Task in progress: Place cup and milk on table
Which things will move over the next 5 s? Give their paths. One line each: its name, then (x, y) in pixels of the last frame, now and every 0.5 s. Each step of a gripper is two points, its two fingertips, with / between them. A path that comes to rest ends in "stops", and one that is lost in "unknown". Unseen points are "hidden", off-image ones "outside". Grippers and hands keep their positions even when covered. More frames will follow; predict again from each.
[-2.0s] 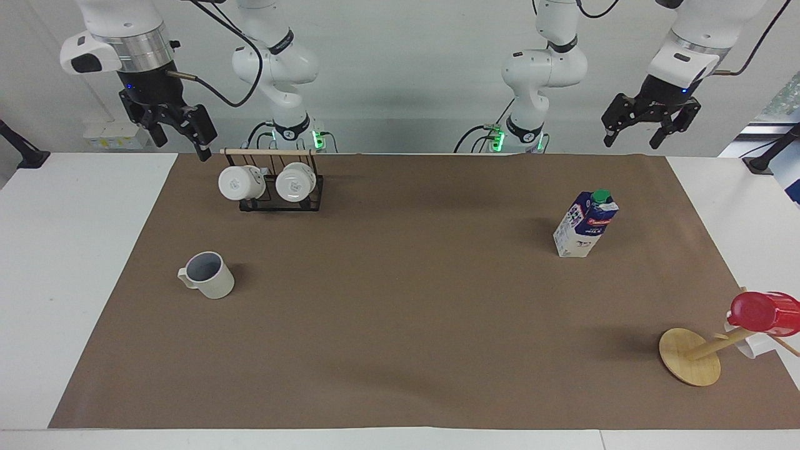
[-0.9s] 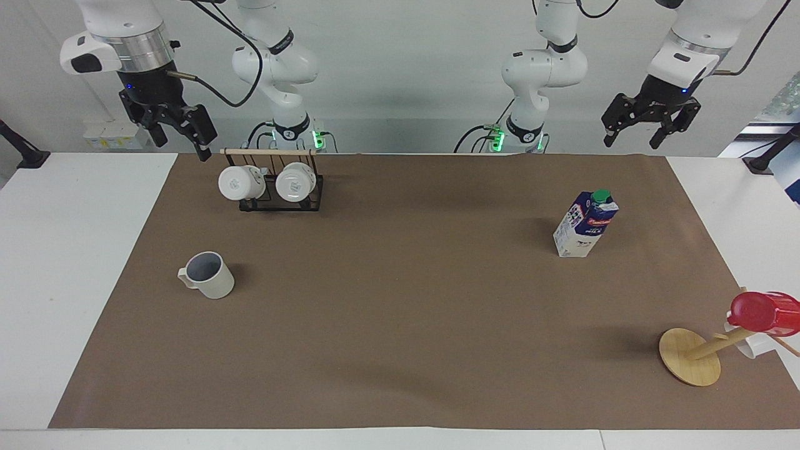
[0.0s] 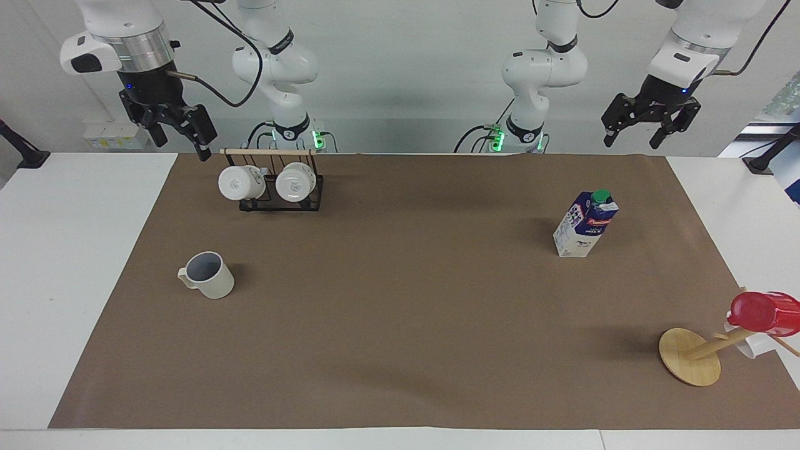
white mug with dark interior: (208, 275) (208, 275) (208, 275) (208, 275) (208, 275) (208, 275) (208, 275) (208, 275) (208, 275) (208, 274) (237, 268)
robot's left gripper: (610, 144)/(653, 145) (610, 144)/(653, 145) (610, 144)/(653, 145) (610, 144)/(653, 145) (610, 144)/(653, 145) (610, 144)/(653, 145) (610, 144)/(653, 145) (601, 142)/(644, 144) (596, 138)/(639, 140) (581, 168)/(620, 170) (591, 185)/(630, 189)
robot's right gripper: (163, 144)/(203, 157) (163, 144)/(203, 157) (163, 145)/(203, 158) (155, 160)/(196, 173) (173, 209)/(210, 221) (182, 247)/(216, 258) (177, 258)/(211, 267) (194, 261)/(228, 269) (211, 278)/(231, 282) (220, 280)/(222, 281) (248, 266)/(250, 266)

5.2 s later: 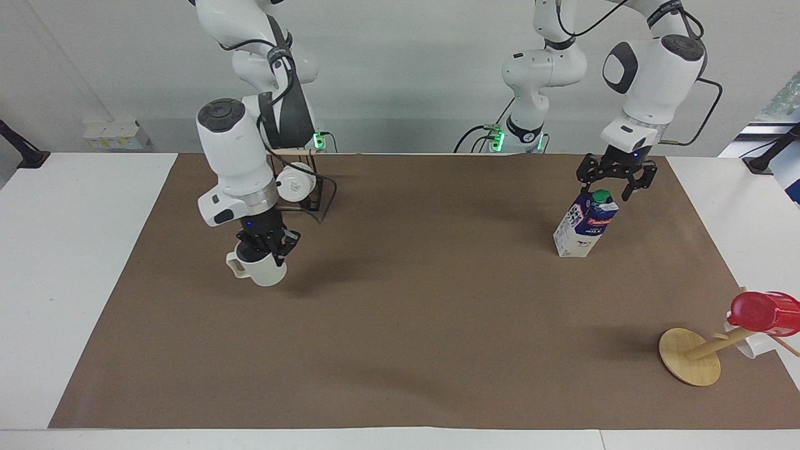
white mug with dark interior: (259, 265) (304, 252) (354, 241) (410, 238) (424, 245) (429, 255) stops
blue and white milk carton: (585, 224) (585, 224) (585, 224) (585, 224) (586, 224) (590, 222) (568, 216) (522, 217) (494, 227) stops
robot's left gripper: (585, 195)/(623, 199) (584, 202)/(616, 206) (587, 206)/(609, 208) (589, 206)/(607, 208) (590, 206)/(607, 208) (598, 203)/(614, 204) (580, 197)/(597, 196) (523, 191)/(539, 190) (492, 211)/(509, 210) (492, 214)/(509, 213) (492, 218)/(509, 218)
robot's right gripper: (277, 263)/(279, 263) (348, 241)/(350, 241) (413, 239)/(415, 239) (431, 243)/(433, 244) (440, 251)/(441, 252) (432, 251)/(448, 260) (418, 243)/(449, 259) (350, 224)/(381, 241) (256, 212)/(290, 230) (186, 198)/(222, 213) (139, 190)/(178, 202)

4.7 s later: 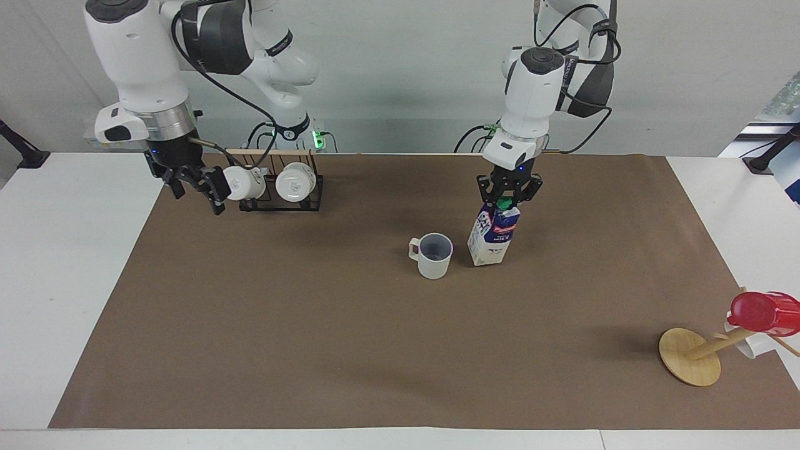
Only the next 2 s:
robot's left gripper: (493, 216)/(510, 215) (490, 218)/(510, 217) (483, 215)/(520, 213) (512, 180)/(553, 179) (579, 153)/(623, 154)
robot's right gripper: (158, 194)/(196, 207) (153, 186)/(193, 197) (161, 183)/(201, 195) (168, 166)/(209, 177) (171, 145)/(212, 157)

